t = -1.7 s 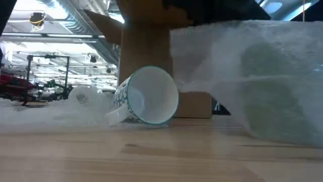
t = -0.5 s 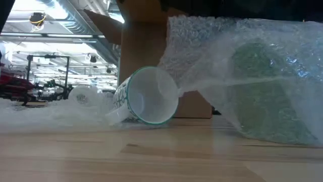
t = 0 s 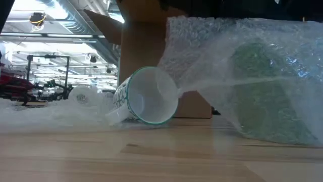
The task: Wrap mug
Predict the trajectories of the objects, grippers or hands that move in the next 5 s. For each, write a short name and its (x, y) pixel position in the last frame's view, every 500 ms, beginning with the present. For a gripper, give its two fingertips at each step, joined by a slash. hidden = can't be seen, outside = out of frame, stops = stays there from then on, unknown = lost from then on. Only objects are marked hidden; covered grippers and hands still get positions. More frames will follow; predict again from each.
green mug: (275, 94) (278, 93) (283, 92) (287, 92) (288, 92) (288, 92) (288, 92) (287, 92) (282, 94) (276, 95) (272, 95)
bubble wrap sheet: (252, 76) (252, 73) (253, 71) (253, 70) (252, 70) (251, 71) (251, 71) (260, 70) (263, 72) (258, 74) (253, 72)
left gripper: (247, 38)/(235, 43) (253, 31)/(240, 36) (265, 17)/(253, 23) (270, 12)/(257, 19) (253, 13)/(237, 22) (229, 13)/(208, 24) (192, 31)/(177, 42) (210, 20)/(199, 30) (244, 17)/(232, 26) (257, 33)/(244, 41) (254, 35)/(241, 43)
right gripper: (280, 38)/(293, 43) (282, 34)/(295, 39) (287, 27)/(298, 32) (281, 17)/(291, 22) (272, 11)/(282, 16) (266, 9)/(277, 14) (263, 9)/(275, 13) (276, 13)/(289, 17) (285, 21)/(298, 26) (285, 28)/(298, 33) outside

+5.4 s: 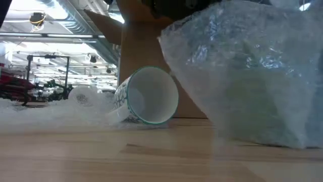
bubble wrap sheet: (254, 73) (256, 72) (257, 71) (260, 72) (262, 73) (265, 74) stops
left gripper: (250, 35)/(237, 43) (250, 35)/(237, 43) (251, 35)/(238, 43) (257, 37)/(245, 44) (262, 38)/(252, 45) (266, 42)/(258, 50) (267, 43)/(260, 51) stops
right gripper: outside (300, 15)/(310, 20) (305, 18)/(315, 23) (296, 25)/(308, 30) (288, 33)/(300, 38) (284, 31)/(296, 36) (291, 30)/(303, 35) (289, 32)/(302, 37) (285, 34)/(298, 39) (283, 35)/(295, 40) (283, 35)/(295, 40)

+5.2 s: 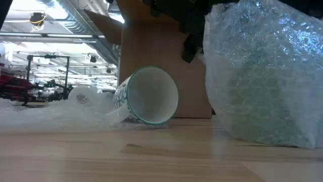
green mug: (272, 94) (272, 94) (272, 94) (273, 93) (275, 91) (276, 92) (277, 94) (277, 94) (277, 93) (284, 89) (294, 86)
bubble wrap sheet: (267, 74) (267, 74) (266, 73) (263, 72) (261, 70) (260, 70) (260, 70) (259, 70) (260, 70) (270, 69) (280, 69)
left gripper: (269, 44)/(261, 52) (268, 44)/(261, 52) (268, 44)/(260, 52) (265, 43)/(258, 51) (263, 39)/(255, 47) (264, 35)/(255, 43) (264, 34)/(254, 41) (262, 35)/(252, 43) (262, 35)/(252, 42) (262, 17)/(252, 24) outside
right gripper: (283, 35)/(295, 40) (284, 34)/(296, 39) (285, 33)/(298, 38) (285, 27)/(298, 32) (291, 23)/(304, 28) (297, 20)/(310, 25) (300, 18)/(313, 23) (300, 18)/(313, 23) (302, 18)/(314, 23) outside outside

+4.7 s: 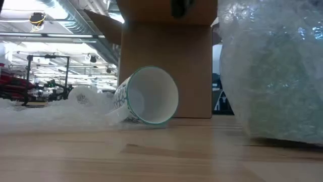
green mug: (288, 86) (298, 86) (296, 88) (295, 91) (293, 92) (288, 93) (282, 93) stops
bubble wrap sheet: (277, 68) (283, 69) (281, 70) (280, 71) (278, 72) (272, 71) (264, 69) stops
left gripper: (262, 5)/(252, 13) outside outside outside (278, 38)/(270, 45) (275, 37)/(267, 45) (269, 35)/(262, 43) (267, 33)/(259, 40) (266, 31)/(259, 39) (273, 35)/(265, 43) (273, 35)/(265, 43)

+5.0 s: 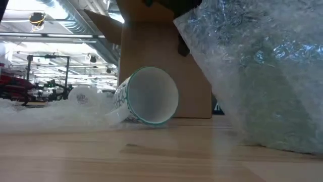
green mug: (283, 94) (279, 93) (276, 92) (279, 91) (283, 88) (291, 84) (292, 89) (289, 93) (289, 93) (291, 95) (291, 96)
bubble wrap sheet: (264, 69) (257, 70) (252, 71) (254, 70) (260, 66) (271, 65) (274, 69) (272, 71) (272, 70) (275, 73) (277, 75)
left gripper: (273, 35)/(265, 43) (266, 35)/(259, 43) (262, 35)/(255, 43) (264, 34)/(256, 41) (262, 25)/(253, 33) (258, 13)/(248, 22) (268, 24)/(259, 33) (275, 36)/(267, 44) (275, 37)/(267, 45) (277, 39)/(269, 46) outside

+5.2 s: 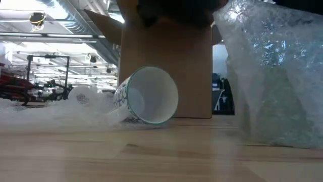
green mug: (291, 96) (285, 97) stops
left gripper: outside (288, 18)/(275, 28) (280, 39)/(273, 48) stops
right gripper: (283, 25)/(295, 30) (283, 28)/(295, 33) (285, 33)/(298, 38) (285, 33)/(298, 38) (285, 33)/(298, 38) (285, 33)/(298, 38) (286, 32)/(299, 38) (291, 30)/(303, 36) (296, 27)/(307, 34) (300, 25)/(310, 33) (300, 25)/(310, 33)

